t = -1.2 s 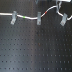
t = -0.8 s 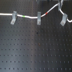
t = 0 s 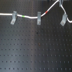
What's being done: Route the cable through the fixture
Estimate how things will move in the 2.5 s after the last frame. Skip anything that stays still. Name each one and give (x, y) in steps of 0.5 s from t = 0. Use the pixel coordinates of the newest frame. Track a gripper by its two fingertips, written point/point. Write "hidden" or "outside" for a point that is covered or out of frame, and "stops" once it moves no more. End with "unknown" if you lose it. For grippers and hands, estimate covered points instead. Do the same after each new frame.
white cable: (43, 15) (43, 13) (44, 12) (44, 12) (44, 14) (43, 15)
robot gripper: (60, 6)/(61, 6) (62, 5)/(63, 4) (63, 3)/(65, 2) (65, 2)/(66, 1) (63, 4)/(64, 3) (61, 6)/(62, 5)

